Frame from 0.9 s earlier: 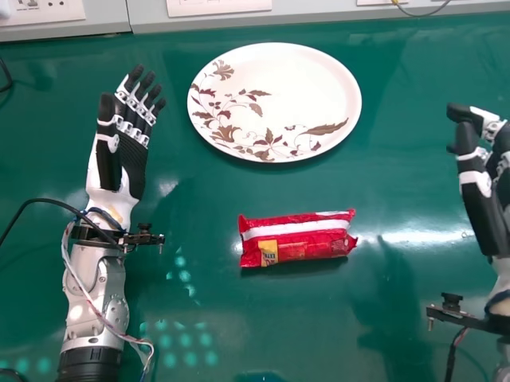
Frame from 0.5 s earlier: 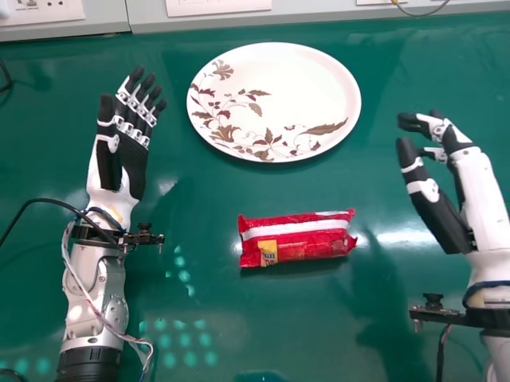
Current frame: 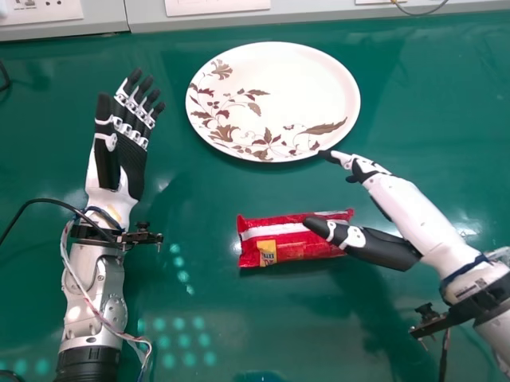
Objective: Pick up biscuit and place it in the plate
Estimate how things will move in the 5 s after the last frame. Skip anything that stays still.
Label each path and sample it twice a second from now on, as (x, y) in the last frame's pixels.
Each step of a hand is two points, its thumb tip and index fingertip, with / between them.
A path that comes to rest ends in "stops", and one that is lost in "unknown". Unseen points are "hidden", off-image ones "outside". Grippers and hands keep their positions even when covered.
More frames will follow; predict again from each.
red biscuit packet: (296, 238) (296, 238) (296, 238) (295, 238) (293, 239) (292, 242) (292, 242) (299, 227) (300, 214) (292, 201) (286, 170)
left robot hand: (104, 95)/(138, 70) (102, 94)/(139, 71) (102, 95)/(139, 71) (100, 95)/(136, 71) (100, 95)/(135, 71) (96, 94)/(131, 68) (91, 93)/(129, 67) (77, 93)/(119, 64) (66, 92)/(110, 60) (61, 92)/(105, 58) (62, 92)/(106, 58)
right robot hand: (305, 221)/(320, 153) (281, 247)/(287, 175) (279, 260)/(281, 190) (281, 268)/(279, 200) (282, 281)/(278, 216) (278, 283)/(276, 222) (277, 279)/(274, 221) (270, 240)/(279, 201) (270, 223)/(281, 188) (262, 208)/(276, 171) (255, 174)/(274, 135)

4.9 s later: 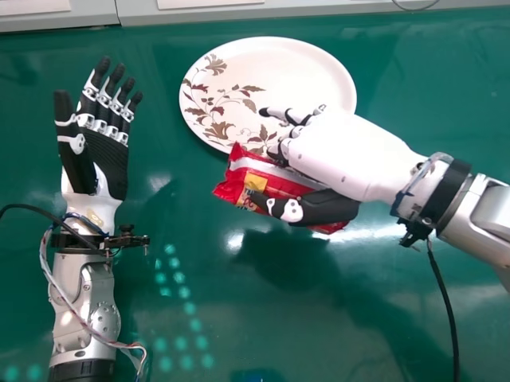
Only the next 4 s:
red biscuit packet: (283, 191) (296, 86) (299, 47) (294, 66) (289, 77) (287, 78) stops
left robot hand: (61, 92)/(105, 58) (68, 92)/(112, 59) (70, 93)/(116, 57) (68, 93)/(114, 56) (67, 95)/(114, 56) (68, 97)/(116, 57) (75, 96)/(120, 60) (97, 100)/(136, 66) (119, 96)/(152, 60)
right robot hand: (252, 196)/(269, 157) (268, 85)/(292, 49) (270, 39)/(293, 8) (267, 60)/(289, 34) (264, 72)/(286, 47) (268, 70)/(285, 33) (288, 39)/(312, 0) (360, 0)/(389, 0) (430, 41)/(422, 31)

